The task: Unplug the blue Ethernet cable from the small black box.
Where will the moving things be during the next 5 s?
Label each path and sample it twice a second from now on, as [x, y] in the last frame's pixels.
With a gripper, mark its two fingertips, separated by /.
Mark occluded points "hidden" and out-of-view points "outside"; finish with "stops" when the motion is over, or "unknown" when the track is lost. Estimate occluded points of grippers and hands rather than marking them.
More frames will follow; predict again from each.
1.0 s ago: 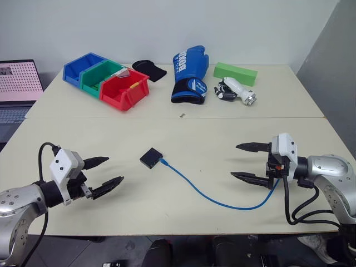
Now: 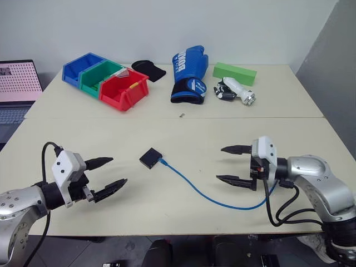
small black box: [151, 158] [151, 158] [151, 158] [169, 156] [192, 154] [205, 152] [205, 152] [191, 147] [181, 151] [175, 154] [172, 157]
blue Ethernet cable: [227, 196] [227, 196] [227, 195] [244, 190] [265, 184] [279, 181] [279, 181] [269, 168] [260, 165] [255, 164] [250, 164]
left gripper: [113, 159]/[127, 179] [116, 165]/[123, 190] [118, 164]/[127, 186] [126, 158]/[134, 180] [134, 157]/[141, 179] [140, 154]/[148, 177] [146, 149]/[154, 171] [157, 152]/[164, 167] [163, 150]/[169, 161] [168, 152]/[171, 158] [170, 155]/[173, 159]
right gripper: [221, 150]/[216, 176] [178, 161]/[171, 185] [176, 166]/[172, 177] [194, 161]/[190, 170] [215, 156]/[210, 167] [221, 152]/[216, 163] [216, 154]/[214, 159] [204, 141]/[202, 147] [193, 142]/[194, 149] [188, 143]/[189, 150] [183, 145]/[184, 157]

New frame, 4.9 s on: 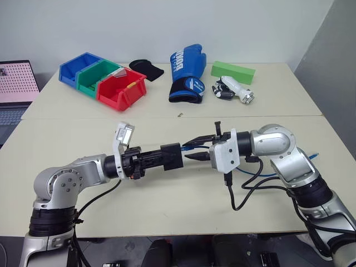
small black box: [172, 156] [171, 158] [170, 161] [170, 161] [169, 162] [170, 163] [171, 163] [171, 162] [164, 160] [156, 157] [139, 135]
blue Ethernet cable: [250, 163] [250, 166] [250, 169] [250, 169] [249, 170] [249, 171] [249, 170] [250, 169] [255, 170] [263, 172] [269, 168]
left gripper: [170, 154]/[173, 158] [170, 157]/[172, 161] [169, 159]/[171, 163] [169, 159]/[171, 163] [168, 160]/[170, 165] [168, 161]/[171, 165] [169, 160]/[172, 165] [170, 160]/[172, 165] [163, 158]/[165, 162] [155, 156]/[157, 160] [136, 133]/[142, 137]
right gripper: [182, 145]/[184, 156] [183, 146]/[183, 161] [184, 147]/[181, 165] [185, 148]/[181, 163] [184, 155]/[182, 160] [185, 152]/[183, 162] [184, 153]/[182, 162] [183, 155]/[182, 160] [195, 152]/[194, 155] [211, 147]/[210, 150] [217, 126]/[210, 139]

